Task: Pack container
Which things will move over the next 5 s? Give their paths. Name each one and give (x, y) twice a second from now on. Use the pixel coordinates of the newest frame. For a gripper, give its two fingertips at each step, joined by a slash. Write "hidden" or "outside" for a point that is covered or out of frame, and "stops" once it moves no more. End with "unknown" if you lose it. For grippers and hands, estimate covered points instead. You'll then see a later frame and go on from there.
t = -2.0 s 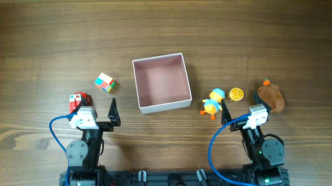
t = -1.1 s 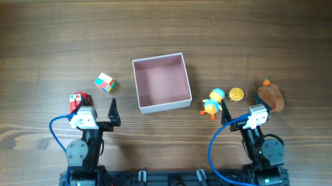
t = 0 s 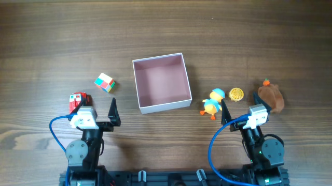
white box with pink interior: (162, 83) (162, 83) (162, 83) (162, 83) (162, 83) (162, 83) (162, 83) (161, 83) (159, 82) (157, 82) (155, 81)
red toy truck: (79, 105) (79, 105) (79, 105) (79, 105) (81, 105) (82, 105) (116, 86) (159, 62) (152, 67) (144, 72) (139, 76)
robot's left gripper: (86, 98)/(113, 99) (82, 98)/(109, 95) (75, 91)/(103, 82) (60, 103)/(85, 92) (73, 108)/(93, 100) (78, 106)/(88, 102) (82, 95)/(93, 91) (152, 71)/(162, 72) (136, 73)/(146, 73) (133, 72)/(150, 73) (78, 79)/(101, 64)
robot's right gripper: (223, 100)/(251, 92) (222, 96)/(248, 91) (220, 90)/(246, 91) (221, 91)/(248, 92) (221, 90)/(248, 92) (221, 90)/(248, 92) (221, 87)/(247, 89) stops

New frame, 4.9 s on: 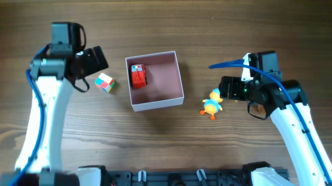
white box with pink interior: (155, 81) (155, 81) (155, 81) (155, 81) (155, 81) (154, 81) (153, 81) (153, 81) (153, 81) (151, 81) (148, 81)
red toy truck: (139, 76) (139, 76) (139, 76) (139, 76) (139, 76) (137, 76) (137, 76) (137, 76) (137, 76) (135, 76) (131, 77)
multicoloured puzzle cube: (105, 83) (105, 83) (105, 83) (105, 86) hidden hidden (153, 76) (160, 81) (158, 81) (150, 76) (146, 76)
robot's left gripper: (75, 70)/(102, 60) (97, 84)/(112, 66) (100, 89)/(112, 75) (103, 88)/(110, 81) (128, 63)/(139, 58) (147, 75)/(158, 73) (145, 76)/(159, 73) (150, 69)/(163, 71) (173, 86)/(173, 86) (159, 72)/(159, 72) (157, 67)/(168, 71)

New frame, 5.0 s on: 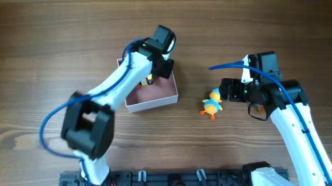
yellow and blue toy duck: (213, 103) (213, 103) (214, 104) (214, 105) (165, 56) (158, 66) (161, 71) (164, 75) (163, 77) stops
robot's left gripper: (157, 67)/(168, 71) (78, 70)/(99, 57) (70, 74)/(90, 57) (70, 74)/(90, 57) (62, 79)/(81, 61) (62, 79)/(81, 61) (62, 79)/(81, 61) (62, 79)/(81, 61) (62, 79)/(81, 61) (62, 79)/(81, 61) (94, 82)/(100, 77)
robot's right gripper: (221, 89)/(248, 91) (217, 91)/(243, 100) (206, 102)/(229, 108) (214, 107)/(214, 107) (165, 59)/(166, 59) (157, 69)/(161, 67) (154, 73)/(165, 68) (163, 65)/(171, 62) (190, 87)/(191, 87) (177, 95)/(178, 95) (226, 64)/(227, 64)

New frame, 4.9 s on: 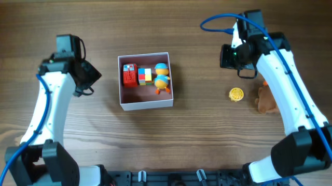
white box with pink interior: (146, 81) (150, 81) (153, 81) (162, 82) (164, 82) (164, 82) (164, 82) (164, 82) (164, 82) (164, 84) (164, 85)
red toy truck: (130, 75) (133, 76) (137, 76) (147, 75) (149, 75) stops
multicoloured puzzle cube: (145, 76) (148, 76) (151, 76) (161, 77) (163, 77) (163, 77) (163, 77) (163, 77) (163, 77) hidden hidden
yellow and blue toy duck: (162, 78) (165, 77) (168, 77) (178, 79) (180, 80) (180, 80) (180, 80) (180, 80) (180, 80) (180, 82) (180, 84)
brown plush capybara: (270, 98) (270, 98) (270, 98) (270, 98) (270, 98) (270, 98) (267, 101) (271, 85) (165, 73) (164, 84) (163, 96)
robot's left gripper: (82, 88)/(94, 77) (120, 83)/(120, 83) (124, 76)/(124, 76) (138, 75)/(138, 75) (72, 81)/(96, 67) (71, 85)/(93, 67) (71, 85)/(93, 67) (71, 85)/(93, 68) (56, 91)/(77, 71) (54, 94)/(74, 73) (54, 94)/(74, 74)
robot's right gripper: (224, 62)/(226, 62) (227, 66)/(227, 66) (227, 66)/(227, 66) (227, 66)/(227, 66) (282, 62)/(311, 77) (272, 84)/(300, 90) (257, 101)/(275, 105) (267, 87)/(274, 89) (166, 76)/(171, 70) (163, 98)/(166, 92) (161, 104)/(168, 89)

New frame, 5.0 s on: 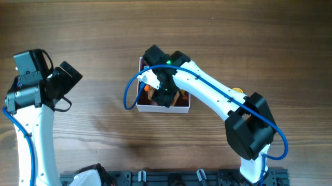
small round yellow toy: (236, 95) hidden (236, 95) (236, 95) (236, 95) (236, 95) hidden hidden hidden hidden (148, 103)
robot's right gripper: (161, 104)/(168, 89) (161, 103)/(168, 88) (200, 64)/(228, 51) (226, 89)/(249, 98) (224, 96)/(244, 104) (228, 94)/(242, 99) (230, 94)/(240, 98) (170, 74)/(180, 68) (148, 101)/(155, 92) (143, 110)/(153, 94) (178, 56)/(178, 56)

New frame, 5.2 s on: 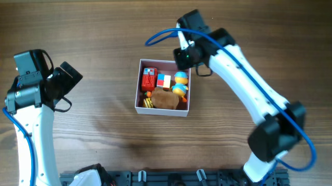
robot's left gripper: (55, 95)/(75, 74) (55, 95)/(75, 74) (55, 95)/(75, 74) (84, 71)/(111, 63) (82, 80)/(110, 73) (78, 110)/(106, 104) (81, 117)/(108, 110) (81, 117)/(108, 110) (81, 117)/(108, 110) (81, 117)/(108, 110) (83, 102)/(110, 100)
robot's right gripper: (181, 62)/(182, 62) (177, 65)/(177, 65) (179, 67)/(180, 67) (220, 27)/(249, 24) (253, 51)/(286, 52) (250, 96)/(281, 99) (249, 96)/(281, 98) (229, 96)/(258, 89) (227, 98)/(254, 92) stops

